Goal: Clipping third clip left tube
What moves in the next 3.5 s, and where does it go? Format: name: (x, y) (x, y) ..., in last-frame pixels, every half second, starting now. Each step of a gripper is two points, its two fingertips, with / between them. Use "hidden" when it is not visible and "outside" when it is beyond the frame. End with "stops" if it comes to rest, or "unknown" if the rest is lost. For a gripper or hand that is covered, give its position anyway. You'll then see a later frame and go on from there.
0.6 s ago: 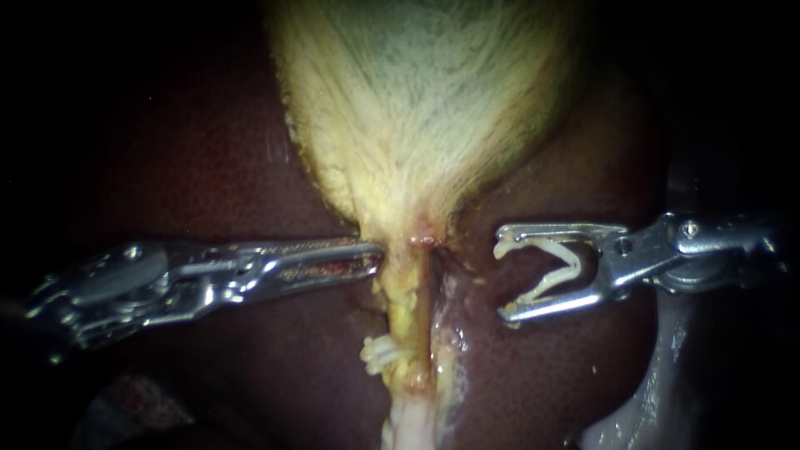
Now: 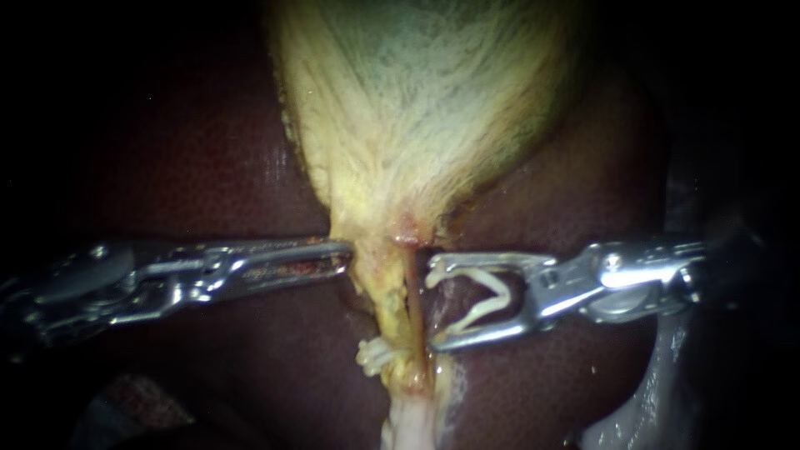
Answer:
white surgical clip: (470, 300) (441, 323) (412, 346) (388, 359) (385, 333) (381, 308) (376, 296) (372, 295)
right gripper: (430, 261)/(431, 346) (406, 287)/(404, 368) (383, 312)/(376, 389) (364, 327)/(351, 400) (363, 302)/(340, 370) (362, 276)/(328, 340) (358, 271)/(328, 317) (354, 275)/(331, 307)

